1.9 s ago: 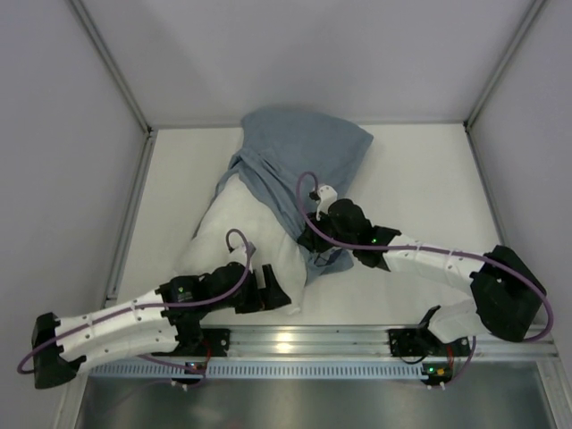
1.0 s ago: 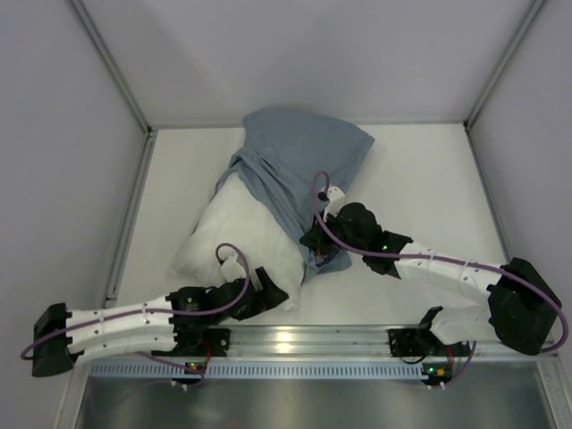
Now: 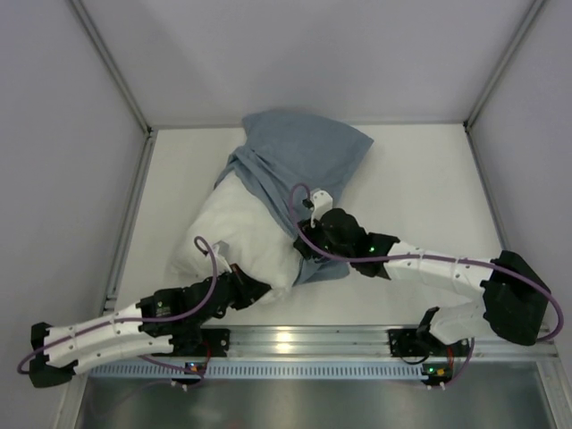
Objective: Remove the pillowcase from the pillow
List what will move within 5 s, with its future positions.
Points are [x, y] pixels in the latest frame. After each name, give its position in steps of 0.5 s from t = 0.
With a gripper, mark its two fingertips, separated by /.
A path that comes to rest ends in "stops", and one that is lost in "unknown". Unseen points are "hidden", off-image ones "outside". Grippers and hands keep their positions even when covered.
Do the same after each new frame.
white pillow: [265, 217] [257, 221] [245, 226] [240, 229] [242, 229] [244, 230] [247, 231] [256, 236] [274, 245] [285, 246] [288, 245]
blue-grey pillowcase: [299, 177] [298, 191] [295, 204] [296, 207] [296, 206] [297, 205] [301, 205] [327, 211] [359, 227] [360, 236] [364, 236]
robot's left gripper: [268, 286]/[268, 286] [243, 277]/[244, 277] [205, 277]/[205, 277] [210, 278]/[210, 278] [215, 281]/[215, 281] [222, 287]/[222, 287] [223, 288]/[223, 288] [217, 289]/[217, 289] [213, 293]/[213, 293] [232, 300]/[233, 300] [238, 300]/[238, 300]
robot's right gripper: [295, 244]/[305, 238] [322, 222]/[322, 222] [333, 202]/[335, 202] [332, 207]/[356, 207] [337, 183]/[354, 193] [345, 164]/[355, 177] [348, 157]/[348, 157] [421, 146]/[422, 147] [480, 139]/[480, 140] [383, 179]/[400, 192] [318, 218]/[343, 210]

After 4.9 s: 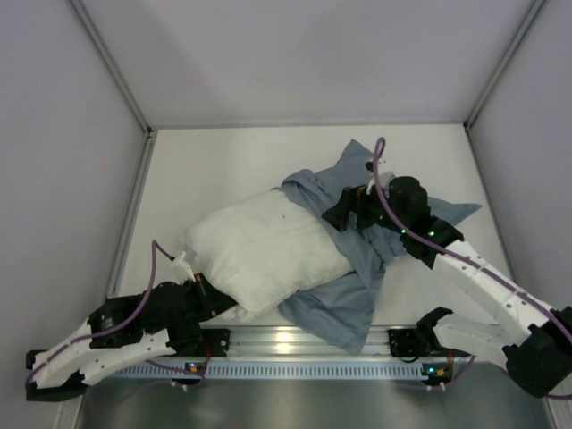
white pillow: [286, 246] [300, 240] [296, 238] [278, 235] [281, 245] [283, 244] [278, 243] [250, 245] [266, 244] [271, 227] [283, 228]
blue-grey pillowcase: [362, 237] [376, 228] [381, 227] [376, 231] [369, 234] [369, 232] [363, 232] [331, 236] [334, 229] [307, 183] [299, 170]
robot's left gripper: [235, 300]/[236, 300] [262, 300]/[263, 300] [254, 293]/[254, 293] [205, 287]/[206, 287] [218, 294]/[218, 294] [223, 293]/[224, 293] [216, 289]/[216, 289] [160, 286]/[160, 286] [203, 288]/[203, 288] [272, 305]/[273, 305] [308, 304]/[330, 313]
robot's right gripper: [323, 214]/[347, 206] [340, 210]/[353, 208] [387, 193]/[388, 193] [394, 199]/[394, 199] [357, 195]/[381, 199] [365, 237]/[386, 241] [373, 252]/[375, 253] [372, 245]/[372, 245] [376, 238]/[378, 238] [319, 180]/[326, 181] [327, 184]/[357, 185]

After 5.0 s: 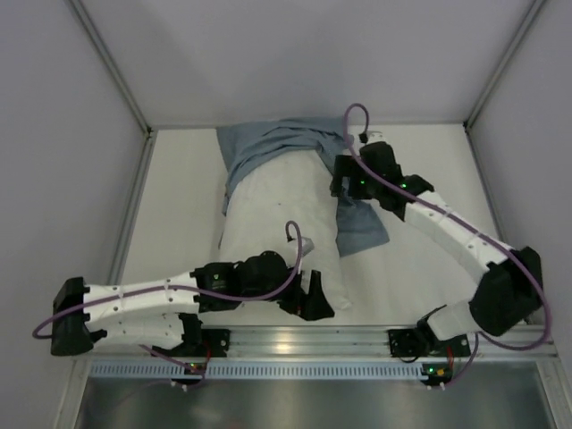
white pillow: [283, 228] [285, 228] [285, 228] [291, 222] [310, 204] [320, 205] [323, 206] [324, 206] [348, 199] [350, 198] [354, 195]
blue-grey pillowcase: [299, 170] [294, 167] [294, 167] [290, 164] [276, 155] [273, 152] [273, 152] [273, 153] [267, 157] [266, 158] [269, 163]
robot's left gripper: [311, 301]/[333, 312] [276, 259]/[303, 270] [242, 268]/[274, 271] [241, 266]/[273, 269] [241, 266]/[273, 268] [245, 268]/[278, 271] [252, 264]/[286, 269] [285, 268]/[291, 270] [321, 250]/[339, 256] [283, 252]/[312, 259] [270, 247]/[301, 252]
robot's right gripper: [332, 186]/[363, 187] [344, 266]/[369, 267] [335, 288]/[350, 289] [322, 296]/[336, 295] [372, 215]/[385, 219] [373, 206]/[402, 213] [403, 207]/[434, 218] [362, 260]/[384, 265] [358, 273]/[378, 279] [351, 261]/[367, 269] [360, 252]/[360, 252]

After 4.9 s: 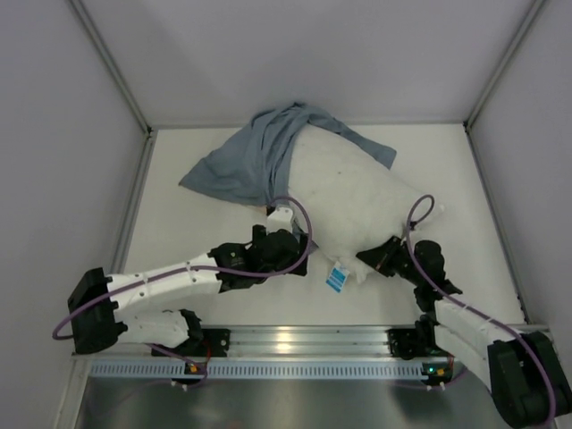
white pillow: [352, 195] [364, 194] [369, 206] [381, 207] [388, 183] [393, 161] [381, 148] [376, 131] [383, 108] [397, 78] [437, 103]
blue-grey pillowcase: [265, 161] [282, 173] [287, 181] [302, 193] [311, 207] [319, 227] [320, 244] [318, 251] [315, 238] [307, 220] [280, 212]
robot's left gripper: [275, 252]/[306, 258] [245, 199]/[277, 195] [268, 188]/[296, 184] [280, 188]/[280, 188] [272, 202]/[272, 202] [276, 207]/[276, 207] [275, 211]/[278, 209] [263, 215]/[264, 215] [262, 208]/[262, 208] [249, 197]/[249, 197] [218, 184]/[218, 184]
robot's right gripper: [358, 254]/[359, 254] [371, 239]/[372, 239] [373, 260]/[374, 260] [393, 246]/[393, 246] [403, 190]/[404, 190] [407, 128]/[407, 128] [393, 81]/[393, 81] [398, 42]/[398, 42] outside outside outside

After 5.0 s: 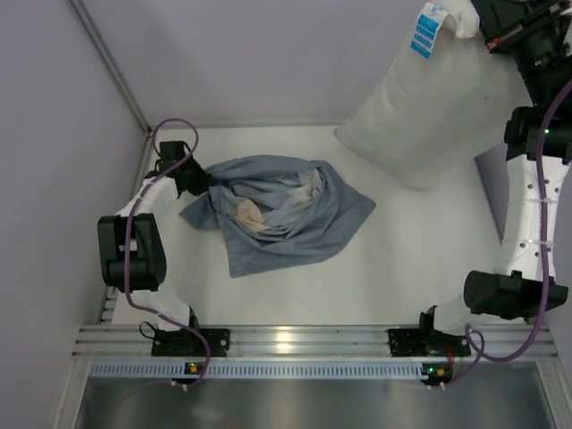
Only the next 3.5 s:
white pillow: [441, 105] [461, 141] [436, 175] [433, 185] stops
blue-grey pillowcase: [278, 212] [274, 212] [276, 215] [279, 215] [295, 224] [302, 229] stops
robot's left gripper: [216, 184]/[216, 184] [218, 185]/[218, 185] [224, 193]/[224, 193] [233, 190]/[233, 190] [299, 222]/[299, 222] [283, 239]/[308, 235] [267, 235]/[291, 233] [260, 262]/[279, 260]
robot's right gripper: outside [434, 134]/[435, 134] [408, 212]/[422, 229] [399, 233]/[418, 249] [386, 237]/[402, 250] [349, 246]/[371, 251] [342, 254]/[366, 255] [345, 261]/[366, 261]

